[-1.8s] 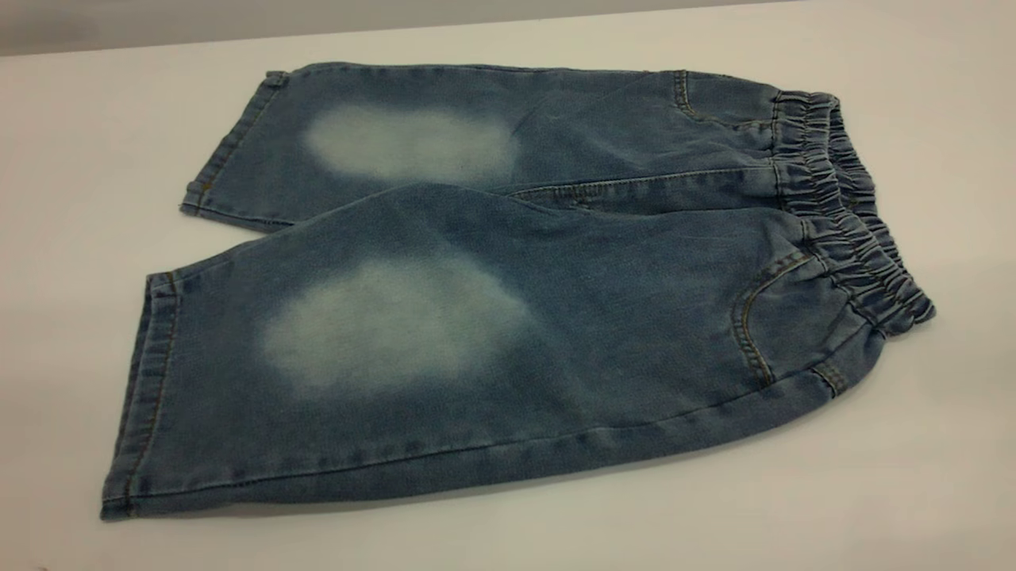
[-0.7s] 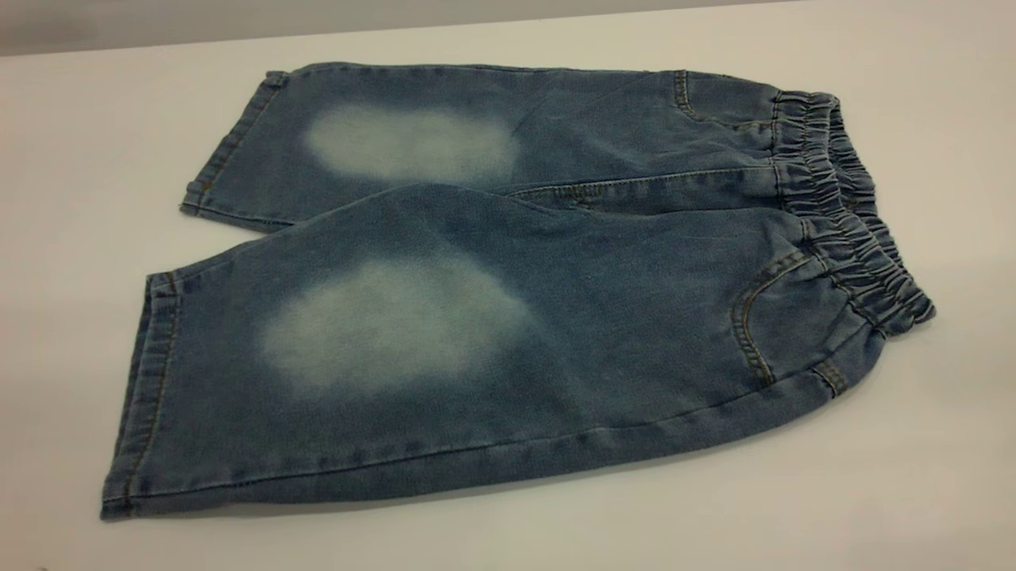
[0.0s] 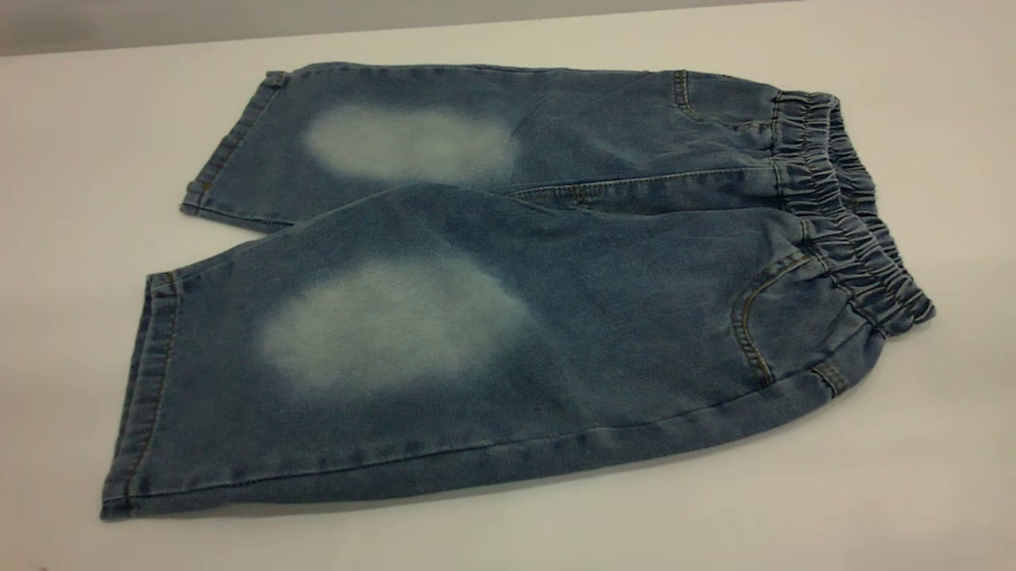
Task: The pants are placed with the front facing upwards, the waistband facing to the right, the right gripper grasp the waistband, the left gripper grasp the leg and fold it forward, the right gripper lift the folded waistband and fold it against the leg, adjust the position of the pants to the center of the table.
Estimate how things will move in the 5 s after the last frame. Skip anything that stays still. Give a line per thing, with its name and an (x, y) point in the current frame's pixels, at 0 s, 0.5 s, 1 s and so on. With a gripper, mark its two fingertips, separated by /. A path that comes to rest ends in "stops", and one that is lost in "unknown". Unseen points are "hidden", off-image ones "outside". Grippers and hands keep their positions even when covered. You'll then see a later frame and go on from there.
robot's left gripper: outside outside outside (89, 190)/(121, 216) (190, 255)/(216, 288) (191, 255)/(216, 287) (191, 255)/(216, 288) (182, 286)/(205, 319) (103, 426)/(114, 470) (97, 469)/(101, 516) (130, 473)/(134, 519)
robot's right gripper: outside outside outside (891, 226)/(955, 243) (880, 263)/(926, 299) (894, 312)/(941, 343) (844, 317)/(880, 350) (860, 336)/(875, 349) (869, 337)/(872, 339) (866, 334)/(869, 336) (862, 329)/(865, 332)

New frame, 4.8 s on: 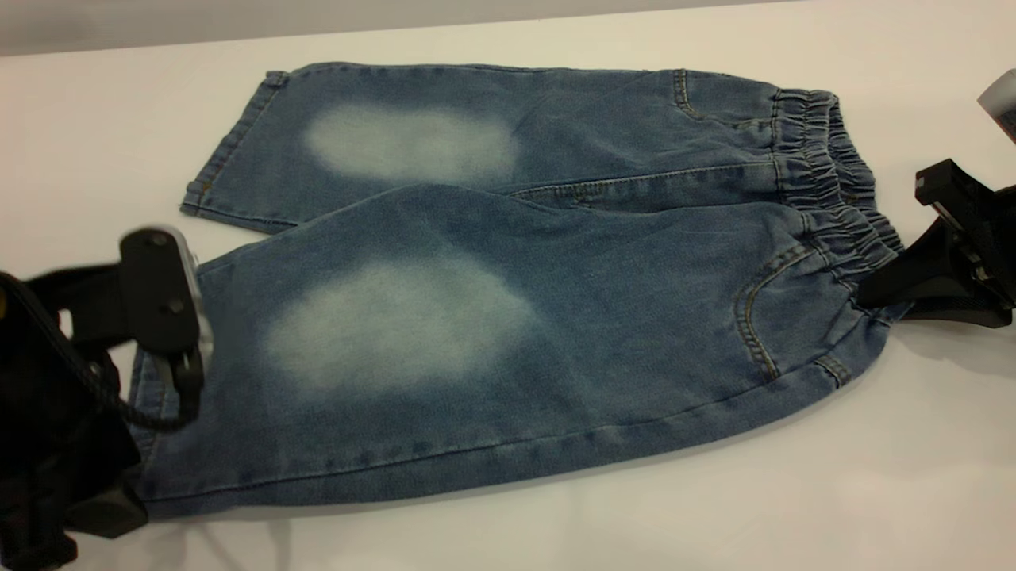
blue denim pants: (498, 282) (498, 285) (497, 288) (504, 291) (541, 259) (549, 218) (544, 180) (540, 141) (546, 145) (554, 162) (556, 168)
robot's left gripper: (124, 469)/(128, 515) (138, 477)/(142, 522) (143, 494)/(144, 507) (129, 424)/(130, 432) (81, 279)/(83, 288) outside/(70, 5) outside (245, 9)/(250, 16) (261, 8)/(274, 29) (259, 9)/(274, 32) (256, 29)/(274, 55)
robot's right gripper: (864, 331)/(867, 334) (860, 327)/(863, 330) (851, 322)/(854, 325) (864, 285)/(867, 288) (894, 282)/(897, 286) (893, 198)/(896, 202) (892, 97)/(895, 100) (875, 125)/(879, 130) (877, 126)/(892, 144) (862, 104)/(903, 156) (852, 153)/(895, 216)

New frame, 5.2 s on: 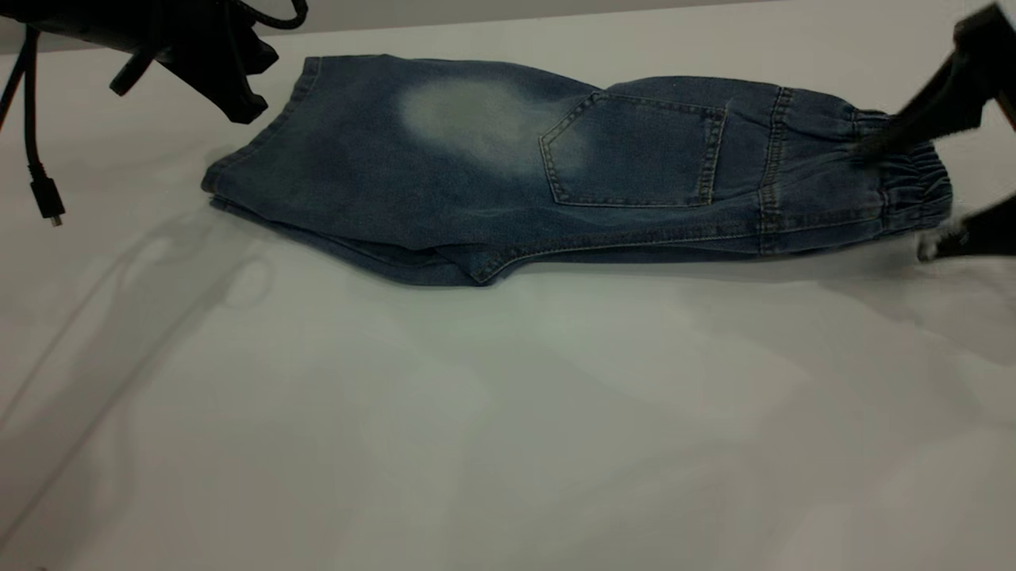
blue denim pants: (556, 168) (555, 168) (550, 162) (545, 156) (540, 151) (540, 153) (542, 158) (555, 168) (558, 174) (549, 181) (545, 193)
robot's left gripper: (257, 29)/(275, 55) (278, 31)/(296, 57) (274, 66)/(292, 90) (339, 145)/(354, 169) (421, 193)/(435, 217) (405, 155)/(420, 180) (480, 175)/(496, 201) (543, 203)/(560, 229) (448, 147)/(465, 173) (407, 185)/(423, 208) (383, 64)/(403, 88)
robot's right gripper: (856, 184)/(902, 246) (854, 157)/(893, 215) (849, 180)/(862, 204) (837, 75)/(840, 84) outside outside outside outside outside outside outside

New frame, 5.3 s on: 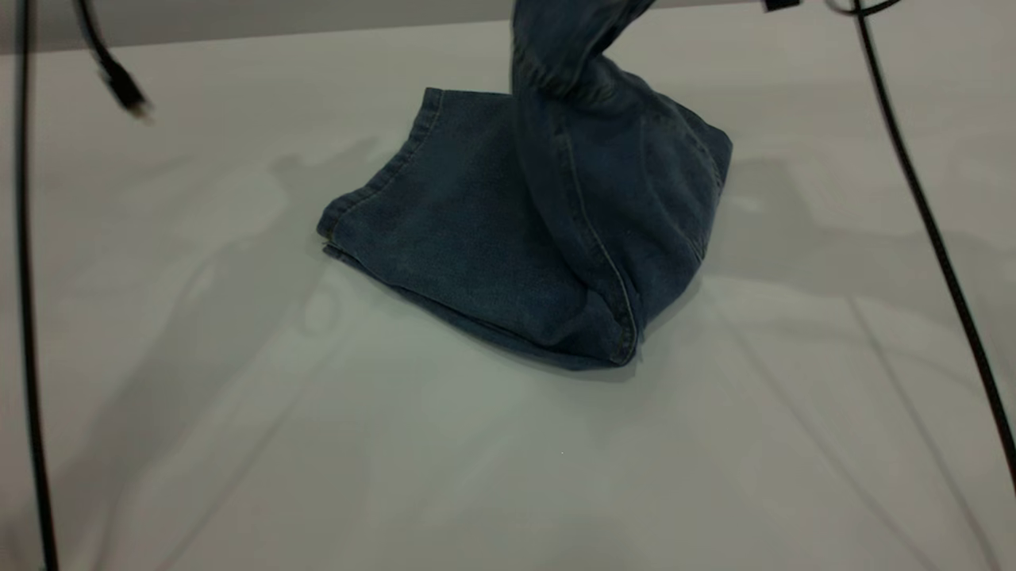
blue denim pants: (548, 203) (538, 206) (529, 213) (511, 214) (511, 214) (512, 215) (523, 224) (525, 234) (527, 236) (527, 236) (522, 243)
robot's right gripper: outside (471, 24)/(479, 29) (399, 56)/(437, 82) (409, 33)/(464, 80) (428, 121)/(486, 151) (504, 179)/(557, 203) (519, 227)/(573, 237) (482, 236)/(536, 222) (455, 193)/(512, 183) (464, 212)/(519, 222) (439, 251)/(496, 249)

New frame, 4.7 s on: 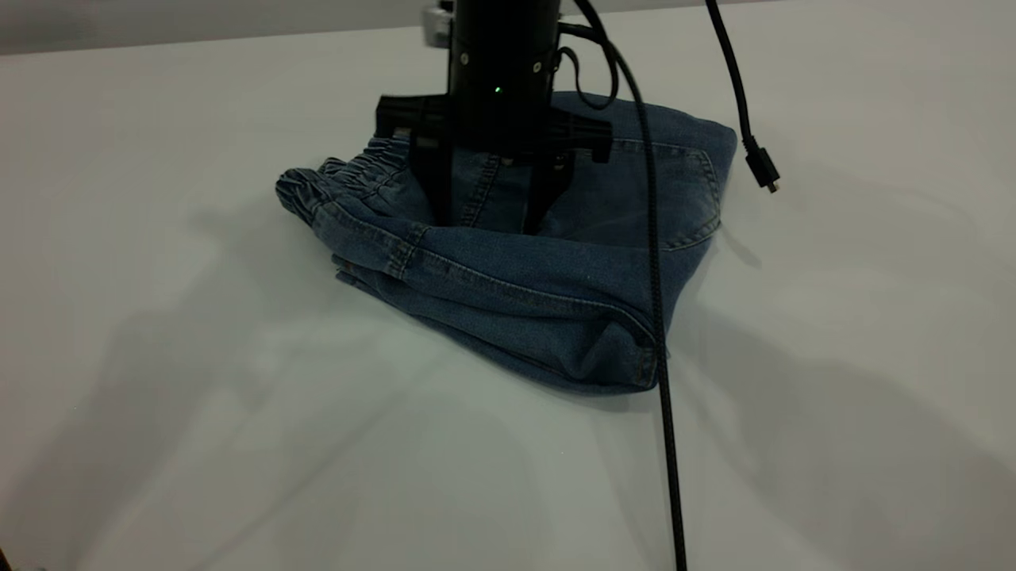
blue denim pants: (527, 236) (517, 248) (506, 259) (497, 265) stops
robot's right gripper: (468, 227)/(524, 232) (432, 271)/(489, 262) (450, 295)/(502, 273) (422, 315)/(473, 289) (360, 71)/(423, 47) outside outside stops

